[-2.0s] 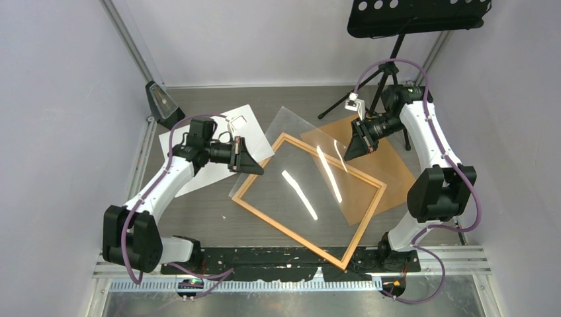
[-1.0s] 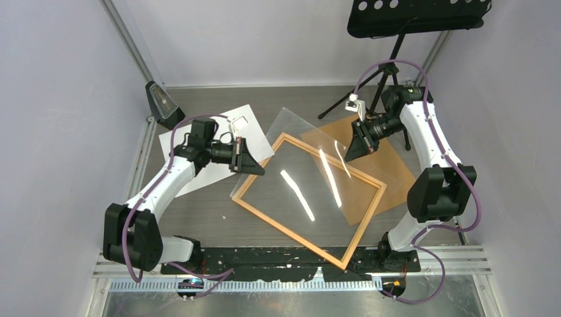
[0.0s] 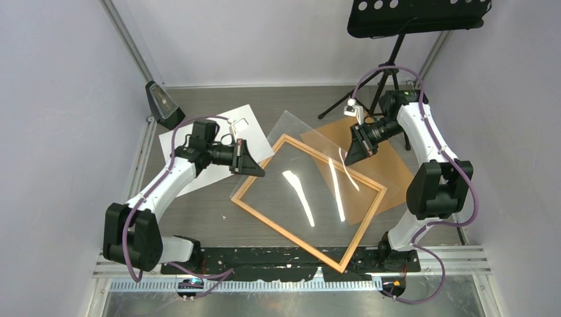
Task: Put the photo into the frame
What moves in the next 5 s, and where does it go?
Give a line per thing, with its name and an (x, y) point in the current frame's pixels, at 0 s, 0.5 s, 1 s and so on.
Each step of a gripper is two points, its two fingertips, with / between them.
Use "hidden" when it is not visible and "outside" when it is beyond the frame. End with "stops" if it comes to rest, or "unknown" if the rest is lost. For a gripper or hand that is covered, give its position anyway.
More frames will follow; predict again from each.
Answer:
clear plastic sheet: (309, 177) (311, 179) (313, 181) (313, 183) (312, 186) (311, 188) (311, 190) stops
robot's left gripper: (264, 173)/(264, 173) (264, 174)/(264, 174) (265, 175)/(265, 175) (262, 180)/(264, 180) (259, 184)/(264, 184) (252, 182)/(263, 184) (238, 179)/(256, 183) (236, 179)/(255, 183) (236, 180)/(255, 184) (239, 181)/(256, 187) (240, 192)/(256, 201)

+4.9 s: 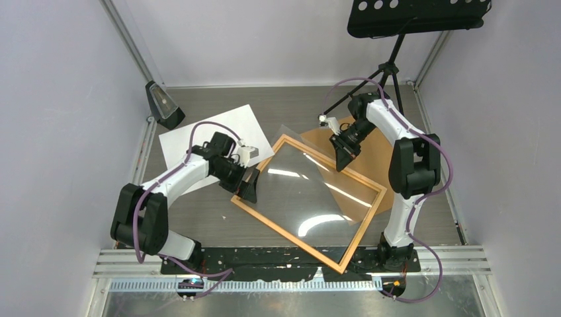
clear plastic sheet: (309, 193) (309, 194) (310, 197) (310, 198) (310, 198) (314, 194) (310, 190) (302, 190) (300, 188) stops
wooden picture frame: (310, 198) (310, 198) (310, 198) (310, 198) (310, 198) (314, 194) (310, 190) (303, 191) (299, 190) stops
robot's left gripper: (239, 192)/(256, 201) (240, 193)/(256, 202) (238, 184)/(255, 195) (238, 191)/(250, 211) (239, 192)/(244, 217) (241, 175)/(245, 200) (237, 161)/(242, 185) (233, 155)/(240, 179) (234, 161)/(246, 183) (230, 164)/(247, 179) (231, 165)/(248, 178)
robot's right gripper: (338, 170)/(338, 170) (337, 171)/(338, 170) (335, 175)/(343, 168) (337, 171)/(350, 160) (341, 168)/(355, 160) (339, 173)/(352, 167) (340, 176)/(352, 171) (338, 184)/(349, 180) (342, 178)/(345, 177) (346, 175)/(346, 175) (341, 176)/(341, 177)

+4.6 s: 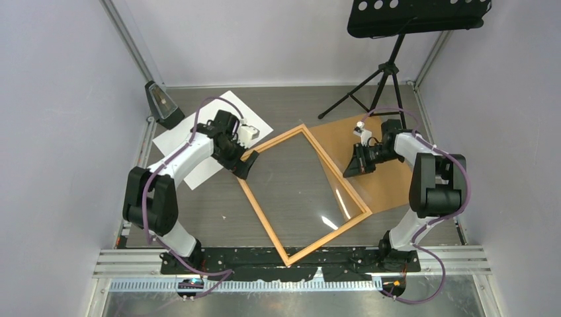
clear plastic sheet: (300, 187) (299, 186) (298, 187) (298, 187) (298, 187) (299, 186) (299, 185) (300, 183) (301, 182) (302, 179) (302, 169)
robot's left gripper: (229, 164)/(247, 178) (230, 164)/(248, 177) (228, 161)/(246, 173) (228, 160)/(246, 172) (228, 160)/(246, 171) (228, 159)/(246, 171) (227, 159)/(245, 171) (226, 159)/(244, 171) (223, 156)/(242, 168) stops
robot's right gripper: (344, 176)/(344, 176) (340, 175)/(341, 176) (340, 176)/(340, 176) (339, 174)/(340, 175) (331, 171)/(333, 172) (322, 172)/(323, 173) (322, 170)/(322, 171) (323, 165)/(323, 165) (324, 165)/(324, 165) (323, 166)/(323, 166) (323, 148)/(323, 148)

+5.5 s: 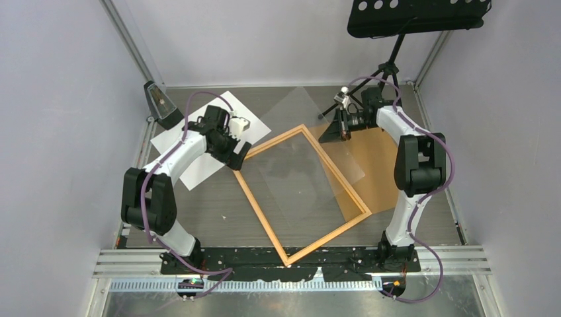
clear plastic sheet: (302, 158) (302, 164) (301, 176) (299, 181) (300, 180) (298, 176) (298, 177) (297, 176) (296, 174) (295, 179) (295, 171)
robot's right gripper: (319, 141)/(319, 141) (319, 148)/(319, 149) (321, 162)/(321, 162) (319, 168)/(319, 168) (320, 166)/(320, 166) (321, 161)/(321, 161) (320, 162)/(320, 162) (318, 160)/(318, 160) (316, 158)/(316, 158) (316, 163)/(316, 164) (312, 158)/(312, 158)

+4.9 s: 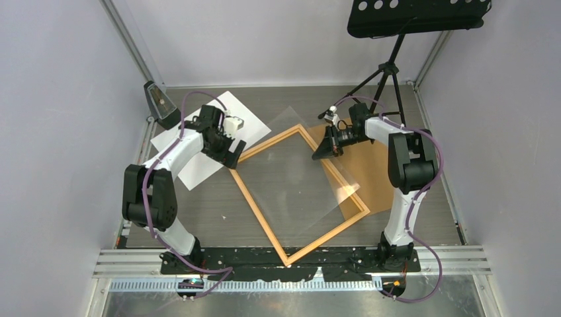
clear plastic sheet: (295, 171) (295, 173) (296, 178) (296, 182) (296, 183) (296, 185) stops
robot's left gripper: (216, 156)/(235, 167) (216, 156)/(235, 167) (216, 156)/(235, 167) (216, 156)/(235, 167) (216, 156)/(235, 167) (215, 156)/(235, 167) (215, 156)/(235, 166) (215, 156)/(235, 166) (216, 156)/(236, 167) (237, 148)/(255, 163) (271, 160)/(286, 177)
robot's right gripper: (312, 158)/(312, 158) (313, 160)/(313, 160) (314, 163)/(314, 163) (315, 167)/(315, 167) (316, 170)/(316, 170) (317, 171)/(317, 171) (317, 171)/(317, 171) (317, 172)/(317, 172) (317, 173)/(317, 173) (318, 176)/(319, 176) (317, 177)/(320, 177)

